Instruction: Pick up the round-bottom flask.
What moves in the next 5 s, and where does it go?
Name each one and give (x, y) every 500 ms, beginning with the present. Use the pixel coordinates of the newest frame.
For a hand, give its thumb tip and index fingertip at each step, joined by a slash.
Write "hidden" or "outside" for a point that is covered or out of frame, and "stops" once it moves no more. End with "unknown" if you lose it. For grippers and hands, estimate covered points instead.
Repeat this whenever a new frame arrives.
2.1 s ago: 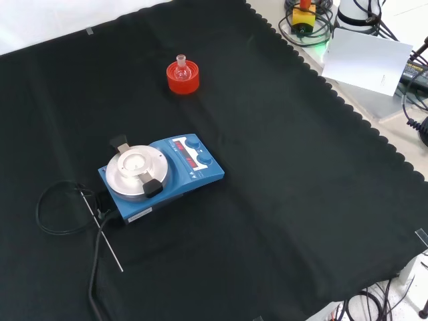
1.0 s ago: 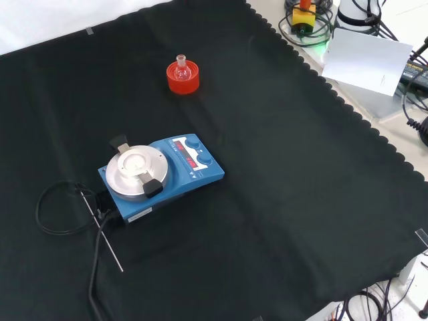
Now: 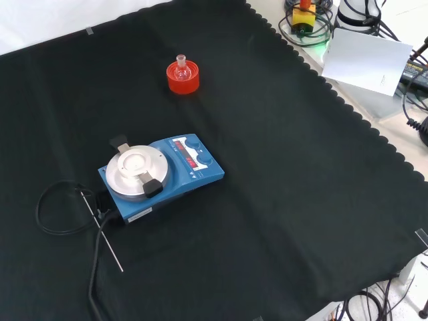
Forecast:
white five-fingered robot hand: outside (197, 23)/(167, 16) (194, 41)/(165, 35) (193, 40)/(167, 36) (192, 39)/(168, 34) (193, 50)/(169, 45) (193, 59)/(168, 55) (191, 57)/(167, 52) (191, 61)/(168, 56) (189, 63)/(167, 58) (188, 64)/(167, 59)

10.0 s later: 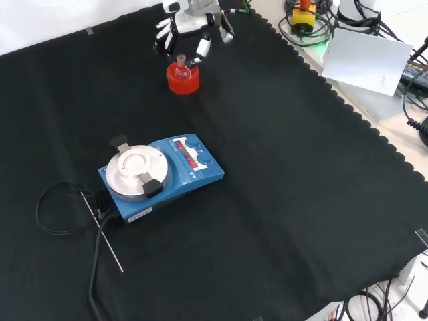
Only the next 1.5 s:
small glass round-bottom flask: (182, 69) (180, 63) (178, 57) (177, 54)
white five-fingered robot hand: (186, 66)/(171, 62) (185, 59)/(170, 56) (184, 53)/(169, 50) (184, 49)/(169, 47)

